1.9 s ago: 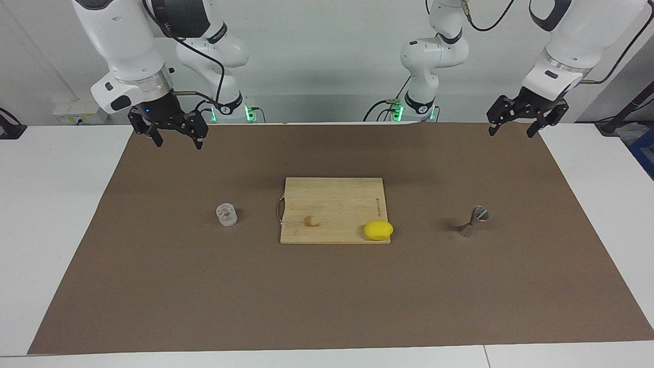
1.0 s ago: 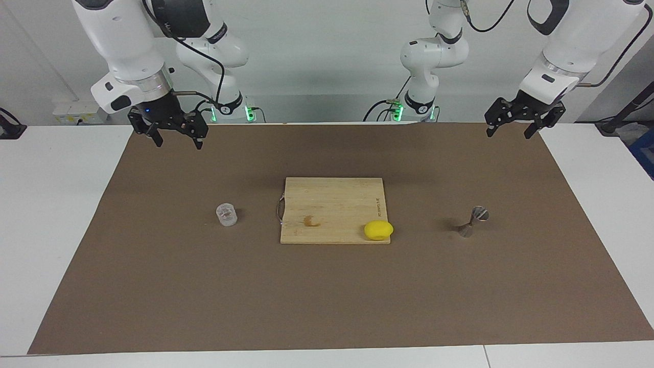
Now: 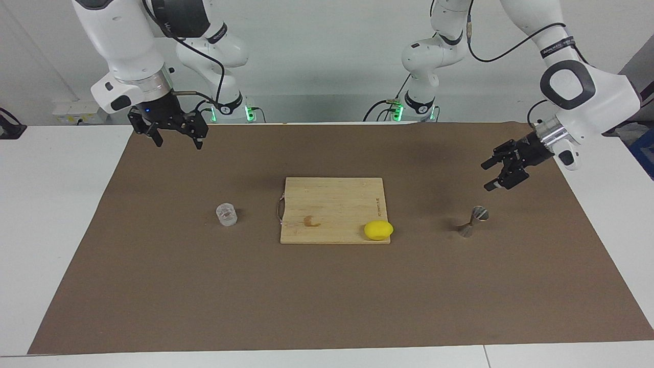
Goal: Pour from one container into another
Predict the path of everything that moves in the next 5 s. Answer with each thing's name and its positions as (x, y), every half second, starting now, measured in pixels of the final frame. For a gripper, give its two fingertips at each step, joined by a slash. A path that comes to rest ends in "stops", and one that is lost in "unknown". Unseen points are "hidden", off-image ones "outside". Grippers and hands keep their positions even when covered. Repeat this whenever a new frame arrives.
metal jigger: (474, 221) (474, 221) (474, 221) (474, 221) (474, 221) (474, 221) (474, 221) (474, 222) (451, 220) (391, 213) (321, 196)
robot's left gripper: (488, 188)/(484, 168) (506, 208)/(481, 188) (502, 212)/(475, 194) (496, 217)/(469, 201) (492, 221)/(467, 206) (492, 222)/(469, 209) (490, 223)/(468, 211) (487, 223)/(472, 215) (470, 221)/(456, 211) (386, 213)/(373, 200) (323, 196)/(312, 184)
robot's right gripper: (162, 144)/(199, 146) (162, 144)/(199, 146) (162, 144)/(199, 146) (162, 144)/(199, 146) (162, 144)/(199, 146) (162, 144)/(199, 146) (162, 144)/(199, 146) (162, 144)/(199, 146) (162, 144)/(199, 146) (161, 143)/(197, 147) (183, 140)/(208, 154)

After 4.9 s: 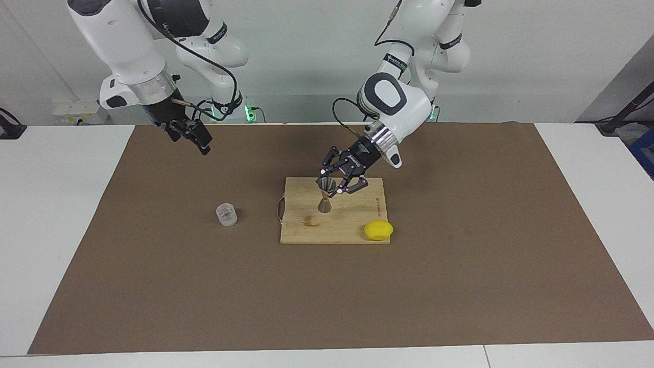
metal jigger: (326, 195) (305, 200) (308, 204) (311, 207) (313, 208) stops
small clear glass: (227, 215) (227, 215) (227, 215) (227, 215) (227, 215) (227, 215) (227, 215) (225, 213) (237, 209) (267, 201) (290, 196)
robot's left gripper: (330, 198)/(319, 185) (305, 203)/(296, 191) (310, 209)/(301, 197) (311, 209)/(302, 198) (313, 210)/(304, 199) (321, 213)/(305, 195) (332, 202)/(311, 181) (373, 198)/(347, 181) (471, 211)/(436, 201) (489, 217)/(468, 204) (472, 197)/(481, 181)
robot's right gripper: (178, 139)/(206, 151) (199, 157)/(208, 180) (211, 188)/(212, 214) (219, 196)/(217, 222) (220, 204)/(219, 229) (226, 207)/(224, 231) (232, 205)/(230, 228) (232, 211)/(231, 224) (249, 206)/(247, 219) (272, 199)/(273, 212) (288, 197)/(289, 210)

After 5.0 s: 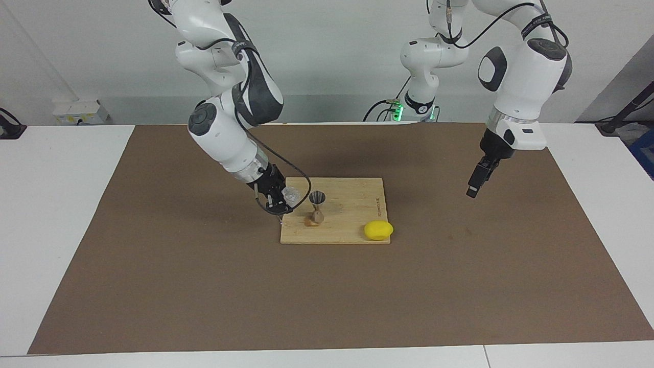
small clear glass: (291, 196) (297, 197) (299, 199) (298, 201) (299, 201) (299, 200) (297, 201) (298, 198) (281, 204) (257, 208) (225, 212)
robot's left gripper: (473, 196)/(484, 180) (478, 172)/(508, 168) (486, 146)/(521, 147) (490, 140)/(525, 140) stops
robot's right gripper: (289, 197)/(290, 210) (299, 196)/(302, 209) (299, 196)/(303, 208) (296, 197)/(302, 209) (297, 197)/(304, 208) (297, 197)/(304, 208) (296, 197)/(301, 209) (299, 196)/(302, 209) (277, 204)/(278, 218) (251, 208)/(250, 222) (228, 209)/(227, 222)

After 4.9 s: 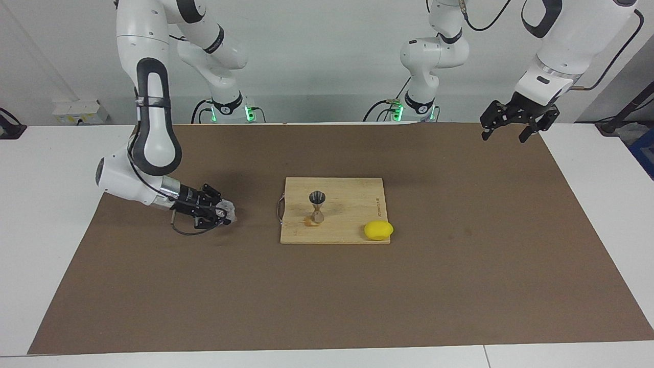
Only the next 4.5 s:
robot's right gripper: (232, 209)/(231, 222) (224, 209)/(223, 222) (214, 204)/(210, 227) (185, 196)/(183, 218) (199, 186)/(215, 203) (204, 185)/(232, 191) (174, 164)/(207, 168) (160, 147)/(197, 150) stops

